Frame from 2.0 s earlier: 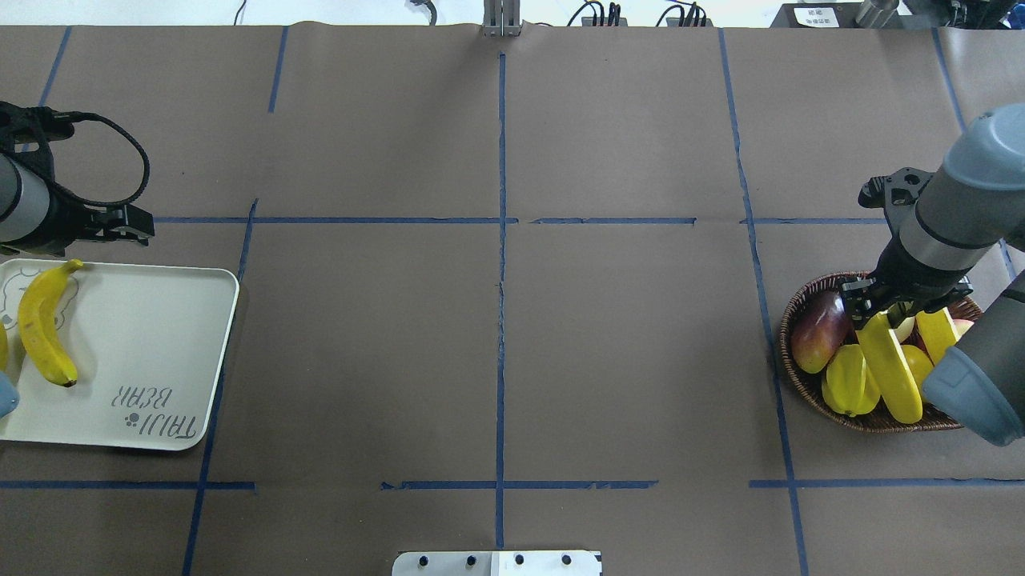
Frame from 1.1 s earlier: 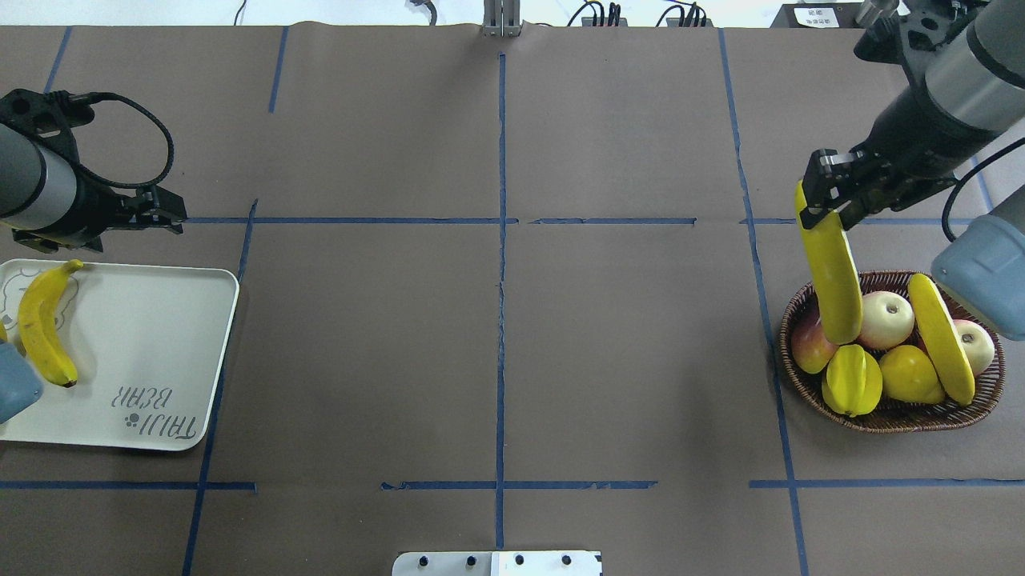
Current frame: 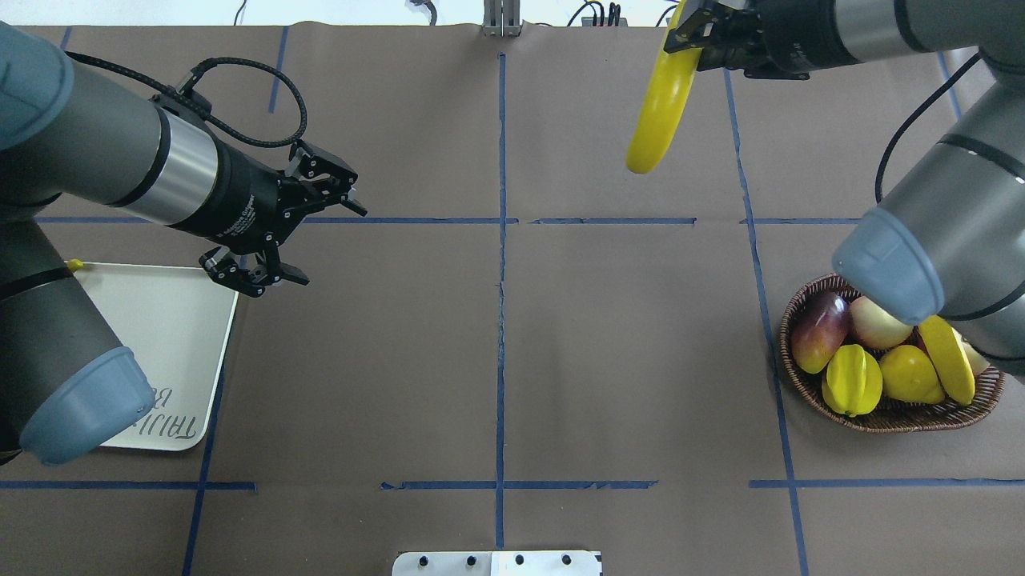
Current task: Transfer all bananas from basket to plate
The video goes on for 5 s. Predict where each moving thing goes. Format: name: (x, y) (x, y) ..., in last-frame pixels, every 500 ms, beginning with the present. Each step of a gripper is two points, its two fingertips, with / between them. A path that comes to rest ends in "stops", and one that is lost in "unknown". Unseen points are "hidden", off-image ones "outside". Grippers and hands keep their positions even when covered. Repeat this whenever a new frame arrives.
yellow banana: (663, 93) (585, 115) (556, 115) (534, 110) (515, 109) (507, 109) (499, 108) (489, 114) (480, 119) (479, 115) (452, 127)
robot's left gripper: (317, 270)/(367, 205) (342, 260)/(399, 216) (371, 271)/(424, 218) (389, 259)/(424, 186) (417, 216)/(424, 133) (431, 201)/(426, 118) (446, 200)/(428, 120) (463, 203)/(443, 124) (471, 201)/(455, 135) (475, 182)/(464, 141) (474, 178)/(462, 137)
robot's right gripper: (649, 43)/(675, 59) (581, 80)/(609, 94) (557, 78)/(585, 94) (542, 69)/(570, 87) (515, 78)/(544, 96) (506, 74)/(536, 93) (501, 77)/(530, 96) (487, 82)/(517, 101) (476, 95)/(507, 113) (474, 94)/(507, 114) (456, 85)/(530, 128)

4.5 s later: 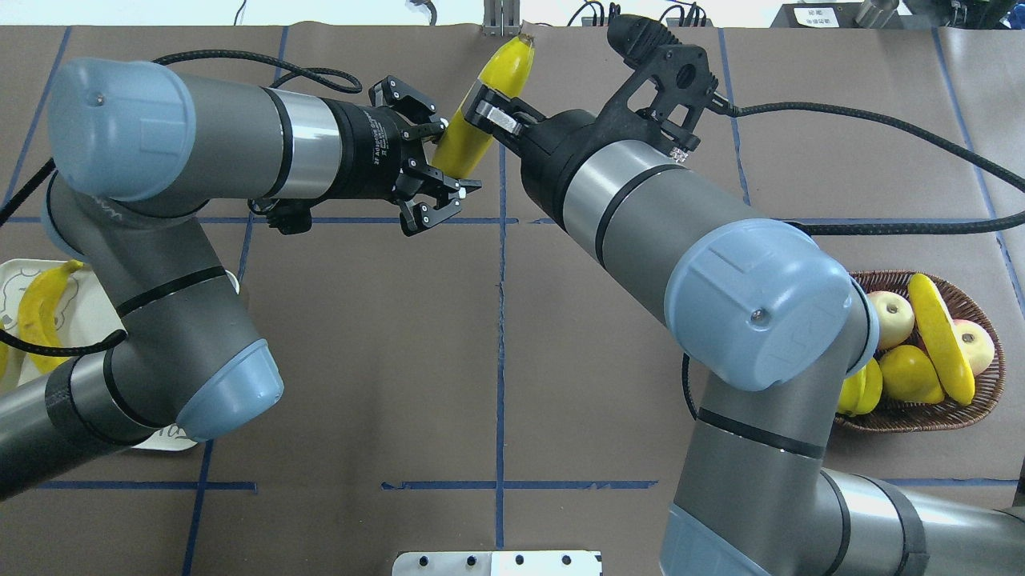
yellow banana: (479, 115) (451, 128) (422, 140) (394, 152) (264, 221) (138, 287) (85, 308) (85, 327) (96, 329) (106, 330) (106, 330)
robot's left gripper: (475, 181)/(464, 141) (473, 177)/(462, 137) (428, 159)/(423, 120) (341, 210)/(352, 173) (237, 247)/(256, 220) (112, 276)/(138, 259) (57, 288)/(85, 276) (61, 304)/(88, 293) (74, 311)/(101, 300) (59, 319)/(113, 299) (60, 310)/(116, 286)
robot's right gripper: (473, 94)/(508, 115) (456, 85)/(530, 128) (483, 107)/(558, 144) (550, 126)/(625, 151) (649, 166)/(728, 171) (755, 215)/(832, 207) (809, 240)/(883, 233) (822, 246)/(895, 242) (829, 246)/(903, 243) (841, 256)/(914, 252) (886, 269)/(958, 260)

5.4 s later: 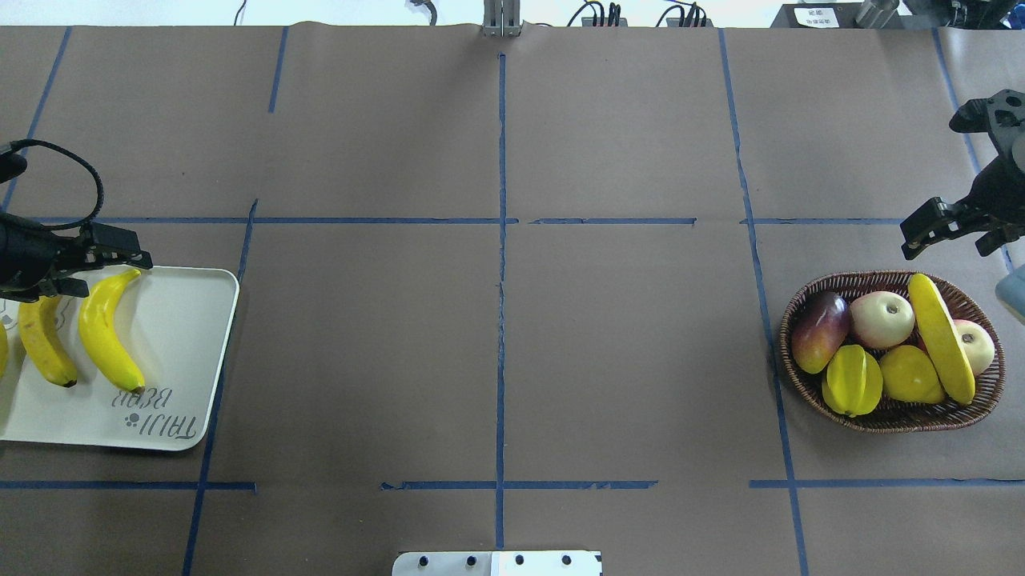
yellow banana: (942, 338) (942, 338) (942, 338) (942, 338) (942, 338) (942, 338) (949, 335) (943, 303) (880, 229) (752, 123) (666, 86)
robot's left gripper: (86, 288)/(145, 263) (100, 277)/(159, 252) (105, 271)/(163, 246) (104, 270)/(162, 245) (104, 270)/(162, 244) (104, 269)/(162, 244) (104, 268)/(163, 243) (107, 268)/(165, 243) (140, 256)/(197, 227) (232, 261)/(280, 214) (330, 253)/(369, 190)
robot's right gripper: (906, 256)/(975, 251) (903, 260)/(963, 261) (905, 271)/(962, 274) (903, 275)/(959, 279) (898, 285)/(953, 288) (898, 293)/(937, 294) (905, 290)/(931, 292) (919, 261)/(945, 266) (848, 144)/(878, 151) (750, 21)/(783, 32) (662, 7)/(694, 22)

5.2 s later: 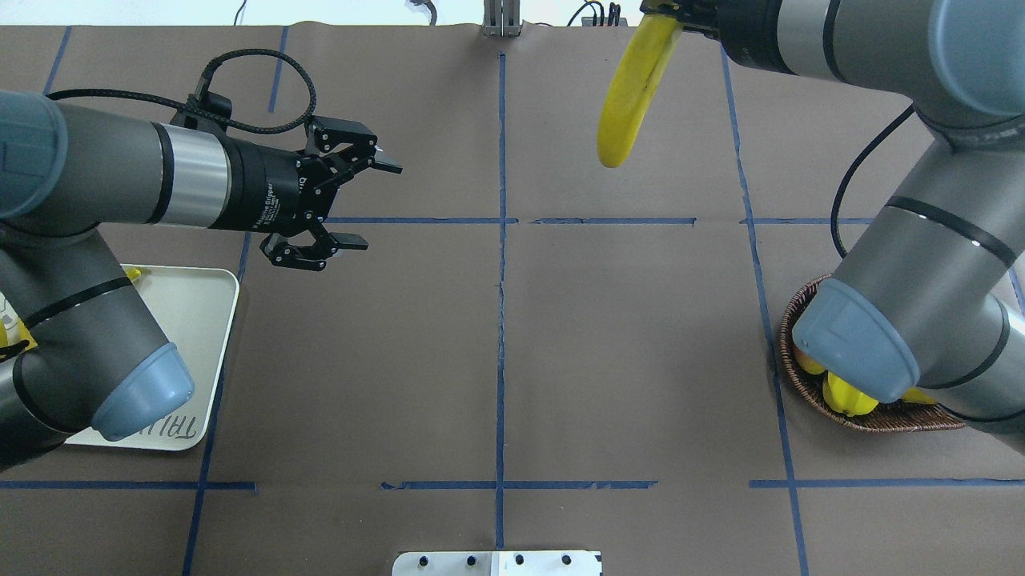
yellow banana: (636, 85) (593, 81) (571, 89) (558, 94) (539, 108) (512, 135) (499, 137) (501, 141) (503, 140) (437, 170) (355, 208)
robot's left gripper: (362, 240)/(393, 172) (410, 219)/(411, 136) (447, 206)/(432, 123) (487, 233)/(472, 149) (496, 229)/(478, 145) (498, 226)/(479, 143) (499, 211)/(488, 156) (500, 200)/(491, 161) (492, 189)/(483, 151) (443, 173)/(441, 137) (367, 226)/(378, 196)
robot's right gripper: (646, 1)/(679, 17) outside/(648, 16) (584, 12)/(619, 31) (569, 25)/(605, 43) (538, 55)/(575, 72) (512, 79)/(550, 94) (503, 85)/(541, 100) (487, 81)/(561, 111) (490, 84)/(575, 117) (534, 115)/(618, 138) (599, 127)/(683, 144)

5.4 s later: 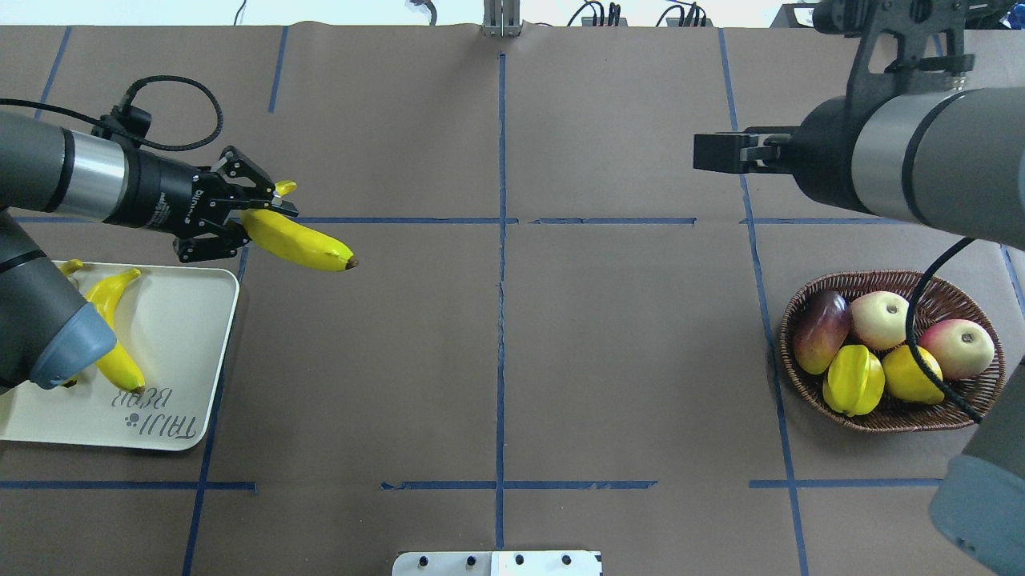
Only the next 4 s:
yellow banana: (293, 237) (201, 274) (177, 301) (164, 327) (159, 339) stops
robot's left gripper: (286, 236)/(301, 211) (190, 258)/(209, 241) (141, 292)/(162, 279) (146, 315)/(168, 304) (107, 325)/(152, 310) (13, 277)/(71, 264) outside outside outside
robot's right gripper: (696, 145)/(783, 142) (844, 170)/(929, 152) (935, 171)/(1012, 159) (947, 182)/(1023, 171) (958, 195)/outside (981, 223)/outside outside outside outside

